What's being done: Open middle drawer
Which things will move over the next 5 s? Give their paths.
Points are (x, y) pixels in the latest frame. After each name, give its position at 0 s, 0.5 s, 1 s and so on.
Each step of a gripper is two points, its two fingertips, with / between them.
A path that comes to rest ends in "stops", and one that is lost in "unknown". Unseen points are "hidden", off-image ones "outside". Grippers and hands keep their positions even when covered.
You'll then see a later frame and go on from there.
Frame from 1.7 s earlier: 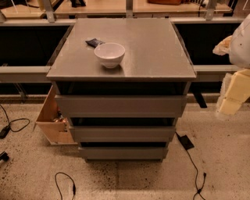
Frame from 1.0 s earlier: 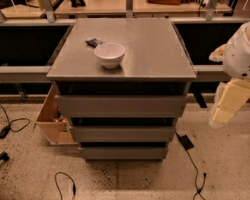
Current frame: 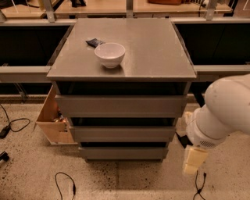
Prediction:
grey drawer: (123, 132) (123, 132) (123, 132) (123, 132) (123, 132) (123, 132) (123, 132) (123, 133) (123, 135) (123, 136) (123, 137)
robot gripper: (187, 174)/(186, 115) (177, 171)/(175, 118) (166, 169)/(165, 122) (157, 166)/(157, 124) (153, 161)/(153, 125) (149, 155)/(150, 125) (146, 151)/(147, 130) (145, 146)/(146, 135) (147, 140)/(147, 136) (147, 143)/(148, 138) (148, 146)/(148, 140)

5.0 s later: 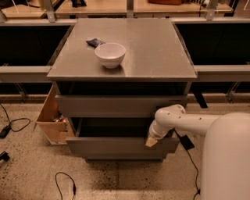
grey drawer: (123, 137) (123, 139) (122, 140) (122, 141) (122, 143) (122, 146) (122, 149) (122, 151) (122, 153) (122, 154) (122, 156)
robot gripper: (148, 146)/(148, 140) (149, 148)/(149, 142) (149, 150)/(150, 144) (150, 153)/(150, 147) (152, 158)/(152, 151) (154, 163)/(153, 156) (155, 170)/(154, 162) (156, 173)/(155, 166) (157, 177)/(156, 169) (157, 181)/(156, 172) (158, 184)/(157, 175)

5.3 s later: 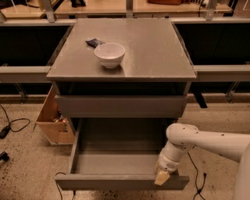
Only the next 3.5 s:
grey drawer: (122, 156) (122, 157) (122, 157) (122, 160) (122, 167) (121, 172) stops
robot gripper: (158, 184)/(157, 174) (160, 192)/(158, 167) (161, 197)/(159, 170) (161, 198)/(159, 174) outside outside outside outside

